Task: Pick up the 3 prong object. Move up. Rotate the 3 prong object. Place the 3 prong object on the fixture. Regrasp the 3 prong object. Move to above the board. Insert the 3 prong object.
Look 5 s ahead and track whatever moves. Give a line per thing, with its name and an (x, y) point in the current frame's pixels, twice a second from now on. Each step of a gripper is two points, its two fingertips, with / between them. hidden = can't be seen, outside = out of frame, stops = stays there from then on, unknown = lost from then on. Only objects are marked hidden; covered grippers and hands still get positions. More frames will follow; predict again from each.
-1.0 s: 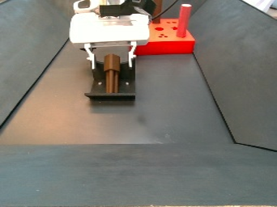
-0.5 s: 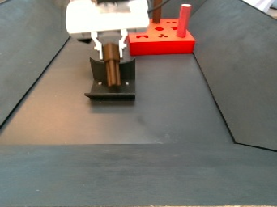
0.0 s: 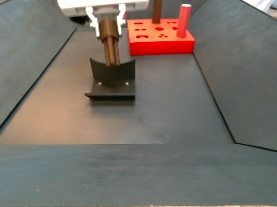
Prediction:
brown three-prong object: (110, 41) (107, 21) (103, 0) hidden hidden hidden hidden hidden hidden (164, 2) (164, 7)
gripper: (103, 37)/(119, 35) (98, 11)/(116, 11) outside outside outside outside outside outside outside outside (159, 0)/(169, 2)

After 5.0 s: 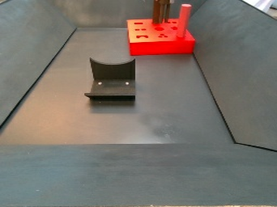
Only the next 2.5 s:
brown three-prong object: (164, 7) (165, 13) (165, 18) (163, 21) (161, 23) (159, 26)
gripper: (159, 0)/(169, 2) (160, 6)/(169, 9) (160, 13)/(169, 15) (160, 15)/(168, 18) (157, 16)/(165, 19) (155, 23)/(161, 26)

